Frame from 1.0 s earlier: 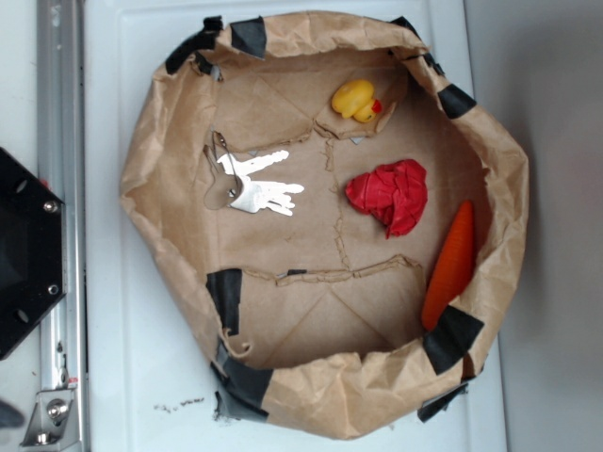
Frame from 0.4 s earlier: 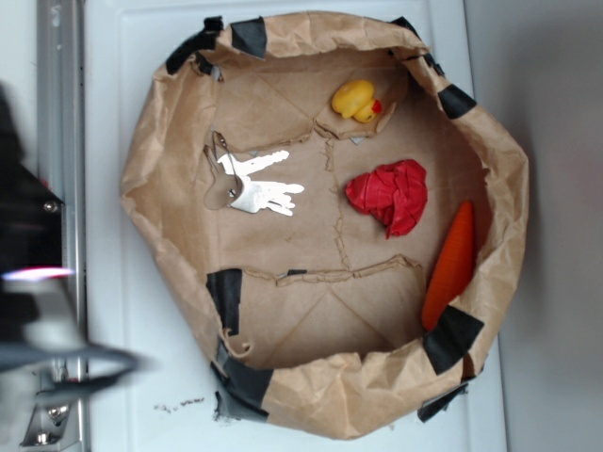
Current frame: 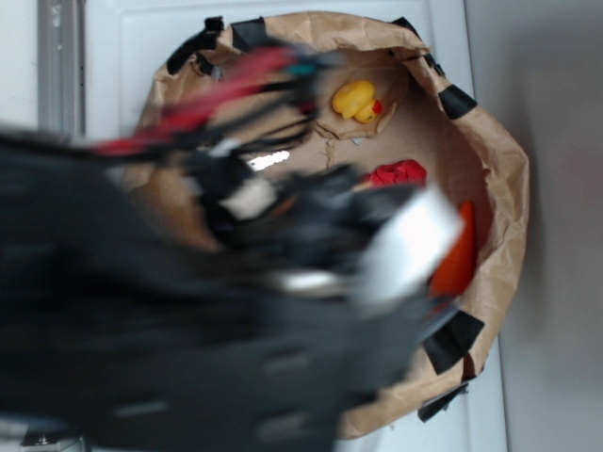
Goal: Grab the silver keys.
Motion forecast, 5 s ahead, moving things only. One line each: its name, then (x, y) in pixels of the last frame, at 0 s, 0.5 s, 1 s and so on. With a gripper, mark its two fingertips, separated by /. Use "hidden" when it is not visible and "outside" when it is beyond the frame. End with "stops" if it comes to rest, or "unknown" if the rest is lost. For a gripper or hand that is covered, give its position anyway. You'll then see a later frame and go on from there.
robot's right gripper: (265, 199)/(338, 288) (299, 176)/(393, 202) (264, 182)/(357, 194) (264, 183)/(357, 195) (242, 183)/(328, 188) (197, 174)/(279, 175) (191, 171)/(274, 174) (205, 172)/(287, 174) (227, 178)/(276, 182) (252, 182)/(274, 184) (264, 179)/(286, 182)

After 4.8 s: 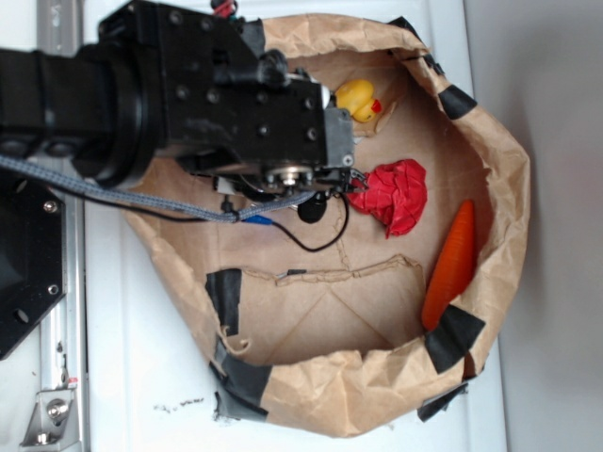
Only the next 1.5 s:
robot's right gripper: (261, 181)/(283, 184) (282, 177)/(305, 181) (340, 209)/(369, 222) (342, 178)/(369, 192)

